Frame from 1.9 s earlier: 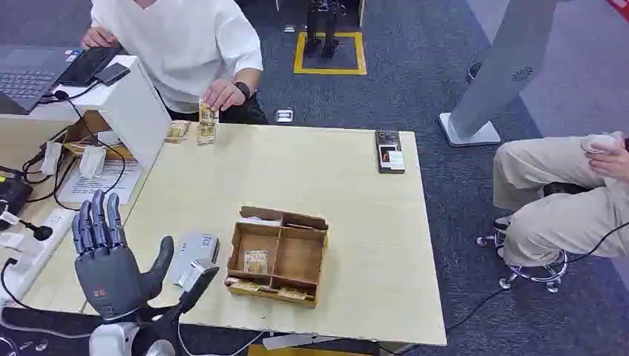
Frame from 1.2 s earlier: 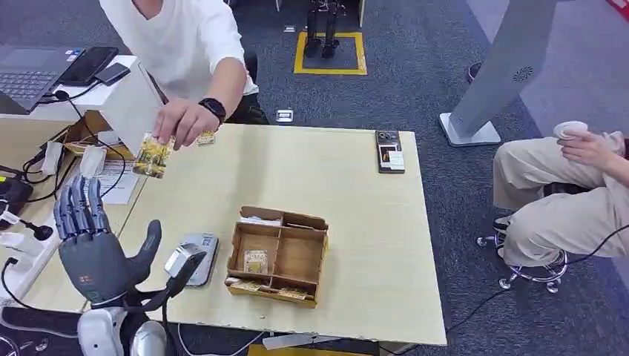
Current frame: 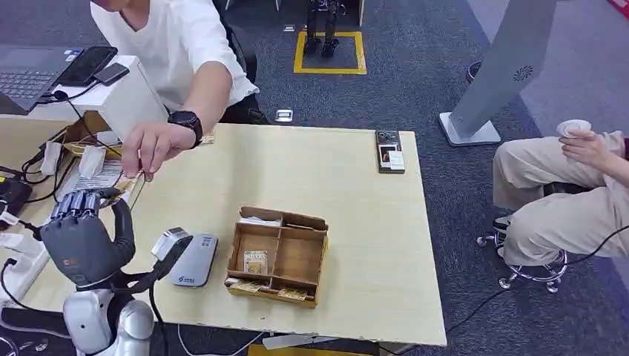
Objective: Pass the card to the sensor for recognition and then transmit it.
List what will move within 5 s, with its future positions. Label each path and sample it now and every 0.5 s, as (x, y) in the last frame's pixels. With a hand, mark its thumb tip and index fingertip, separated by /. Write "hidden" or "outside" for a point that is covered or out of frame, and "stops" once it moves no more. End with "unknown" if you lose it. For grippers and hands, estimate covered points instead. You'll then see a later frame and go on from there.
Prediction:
yellow printed card: (124, 185) (110, 192) (97, 198) (104, 207) (129, 223) (154, 240) (159, 249) (174, 257) (197, 261) (197, 262) (188, 260)
white handheld controller: (574, 129) (583, 145) (585, 165) (575, 180) (570, 189) (569, 195) (568, 197) (566, 200) (565, 201) (568, 200) (571, 193)
left robot hand: (118, 200)/(118, 191) (111, 198)/(108, 190) (100, 199)/(96, 192) (108, 209)/(104, 202) (126, 229)/(122, 223) (150, 245)/(146, 238) (154, 253)/(150, 247) (170, 258)/(166, 252) (199, 267)/(196, 260) (199, 269)/(196, 262) (189, 268)/(186, 261)
human hand with watch on the right: (128, 171)/(131, 176) (190, 167)/(197, 174) (230, 169)/(237, 175) (230, 174)/(236, 179) (232, 189)/(234, 196) (205, 215)/(200, 231) (202, 220)/(197, 237) (201, 221)/(197, 238) (202, 222)/(198, 238) (204, 222)/(199, 238) (197, 220)/(196, 237)
seated bystander's hand: (569, 132)/(559, 140) (579, 149)/(568, 156) (582, 170)/(571, 177) (573, 183)/(568, 191) (569, 192)/(562, 199) (568, 197)/(560, 204) (568, 200)/(561, 207) (567, 202)/(560, 208) (564, 203)/(558, 211) (567, 203)/(561, 209) (570, 197)/(563, 203)

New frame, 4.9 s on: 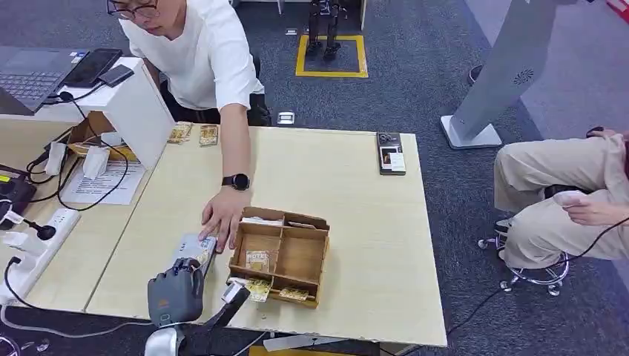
yellow printed card: (197, 262) (156, 255) (129, 246) (136, 226) (160, 174) (194, 135) (204, 133) stops
black smartphone: (90, 64) (90, 64) (90, 64) (90, 64) (90, 64) (90, 64) (90, 64) (90, 64) (99, 54) (120, 39) (131, 40)
white handheld controller: (571, 199) (573, 173) (573, 154) (577, 150) (604, 144) hidden hidden hidden hidden hidden hidden
left robot hand: (198, 269)/(195, 263) (153, 261)/(150, 254) (126, 250)/(122, 244) (133, 238)/(123, 232) (144, 238)/(110, 230) (162, 231)/(97, 211) (213, 247)/(144, 210) (253, 266)/(188, 220) (289, 294)/(250, 241) (311, 312)/(303, 264) (315, 316)/(317, 271)
human hand with watch on the right: (204, 222)/(200, 238) (168, 209)/(181, 231) (146, 206)/(163, 227) (153, 208)/(152, 216) (168, 157)/(172, 165) (192, 122)/(198, 127) (197, 126)/(202, 136) (192, 132)/(199, 146) stops
human hand on the left: outside outside outside outside outside outside outside (84, 34)/(85, 48) (97, 37)/(102, 51) (129, 30)/(123, 43) (142, 32)/(130, 45)
seated bystander's hand: (570, 202)/(563, 208) (571, 176)/(563, 183) (569, 156)/(560, 163) (570, 147)/(563, 154) (602, 138)/(596, 149) outside outside outside outside outside outside

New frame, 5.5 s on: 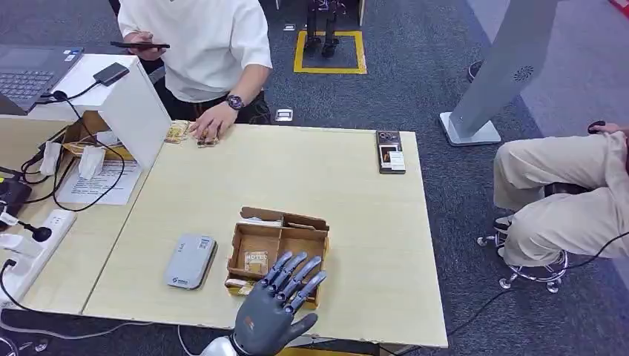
yellow hotel card: (292, 294) hidden hidden hidden hidden hidden hidden (294, 283) stops
black smartphone: (140, 45) (140, 44) (140, 42) (142, 40) (143, 40) (143, 40) (143, 40) (143, 40) (143, 40) (149, 55) (156, 74)
left robot hand: (316, 317)/(323, 274) (313, 317)/(332, 279) (312, 313)/(330, 276) (302, 300)/(320, 258) (301, 300)/(322, 260) (302, 299)/(320, 272) (297, 293)/(311, 258) (292, 288)/(304, 243) (289, 285)/(301, 240) (292, 295)/(307, 251) (297, 309)/(315, 267)
human hand with watch on the right: (190, 130)/(198, 139) (194, 133)/(198, 140) (187, 131)/(194, 140) (188, 135)/(199, 145) (191, 136)/(202, 147) (194, 137)/(203, 147) (194, 137)/(203, 147) (194, 138)/(203, 148) (194, 138)/(203, 148) (237, 159)/(244, 169) (291, 186)/(295, 197)
human hand on the left: (148, 36)/(133, 50) (143, 31)/(132, 49) (141, 30)/(132, 47) (141, 28)/(132, 46) (141, 28)/(133, 46) (141, 28)/(133, 46) (141, 28)/(133, 46) (142, 28)/(133, 46) (142, 28)/(134, 46) (147, 44)/(140, 60) (153, 63)/(147, 77)
seated bystander's hand: outside outside (626, 134)/(623, 147) (625, 134)/(622, 147) (625, 133)/(622, 146) (623, 132)/(619, 144) (621, 135)/(615, 146) (619, 137)/(612, 148) stops

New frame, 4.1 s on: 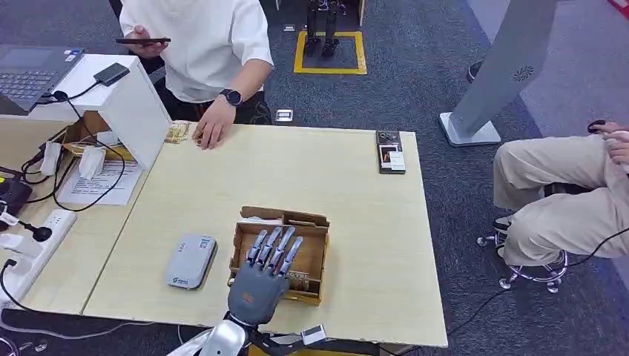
black smartphone: (143, 40) (150, 59) (157, 77) (174, 96) (186, 105) (182, 96) (175, 83) (173, 74) stops
white handheld controller: (615, 144) (615, 144) (615, 144) (615, 144) (615, 144) (615, 146) (613, 147) (609, 150) (604, 154) (602, 154) (606, 150)
left robot hand: (288, 284)/(300, 239) (293, 298)/(308, 254) (299, 311)/(317, 270) (291, 303)/(305, 259) (281, 285)/(293, 240) (281, 285)/(295, 241) (281, 285)/(296, 242) (281, 285)/(293, 263) (280, 288)/(289, 279) (280, 286)/(288, 279) (279, 283)/(287, 268)
human hand with watch on the right: (194, 138)/(203, 148) (248, 165)/(254, 175) (302, 191)/(306, 202) (327, 238)/(330, 254) (306, 258)/(299, 267) (311, 218)/(324, 230) (276, 205)/(299, 215) (251, 207)/(275, 216) stops
human hand on the left: (143, 29)/(134, 46) (149, 48)/(141, 63) (155, 67)/(149, 80) (166, 88)/(165, 101) (174, 97)/(174, 110) (174, 87)/(172, 102) (170, 74)/(166, 89) (169, 66)/(164, 80) stops
seated bystander's hand: (614, 137)/(608, 150) (614, 136)/(609, 150) (614, 136)/(609, 149) (613, 136)/(608, 148) (613, 136)/(608, 148) (612, 137)/(607, 150) (611, 141)/(604, 151) (607, 147)/(599, 156) (602, 151)/(595, 160) (600, 151)/(593, 161) (604, 147)/(598, 157)

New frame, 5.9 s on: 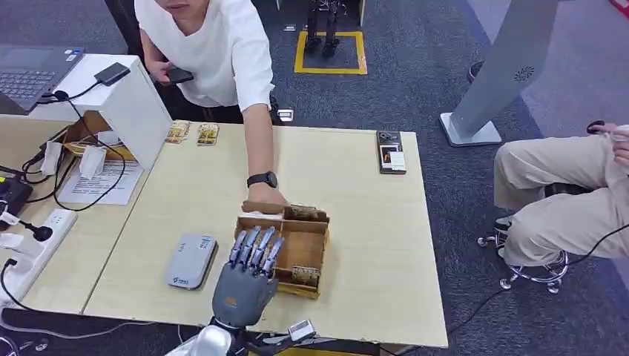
divided cardboard box: (280, 249) (281, 249) (281, 246) (284, 245) (289, 247) (294, 249) stops
yellow hotel card: hidden hidden (252, 271) hidden hidden (264, 276) (264, 276) (264, 276) hidden hidden hidden
yellow hotel card: (306, 275) (306, 275) (307, 271) (311, 267) (316, 270) (320, 272) (320, 272) (320, 272) (322, 273) (321, 279) (321, 279)
white handheld controller: (618, 142) (618, 142) (617, 143) (615, 145) (613, 147) stops
left robot hand: (276, 281)/(281, 239) (274, 271)/(269, 226) (264, 274)/(259, 228) (267, 287)/(272, 241) (266, 285)/(271, 240) (265, 284)/(270, 238) (266, 284)/(272, 238) (270, 291)/(280, 246) (272, 289)/(279, 279) (269, 289)/(276, 280) (266, 286)/(272, 252)
human hand with watch on the right: (249, 208)/(274, 215) (246, 206)/(262, 211) (239, 207)/(247, 208) (237, 211)/(248, 208) (243, 212)/(254, 208) (250, 212)/(260, 208) stops
seated bystander's hand: (618, 137)/(613, 148) (618, 137)/(613, 148) (616, 137)/(611, 149) (614, 140)/(608, 151) (611, 143)/(604, 153) (608, 147)/(601, 156) stops

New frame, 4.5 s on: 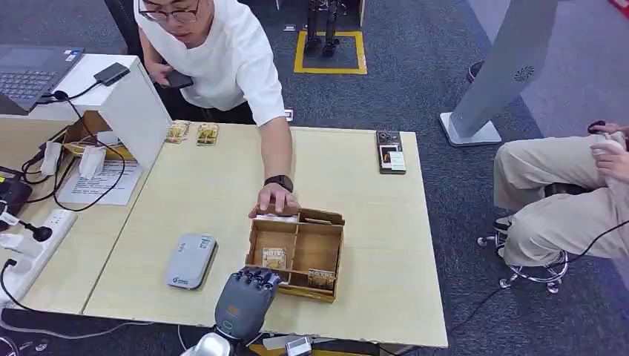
left robot hand: (269, 289)/(276, 280) (266, 286)/(272, 252) (263, 279)/(266, 231) (263, 275)/(264, 229) (266, 286)/(272, 242) (267, 299)/(278, 257) (268, 306)/(281, 264) (262, 296)/(271, 252) (250, 281)/(253, 247) (245, 276)/(246, 261) (256, 285)/(260, 276)

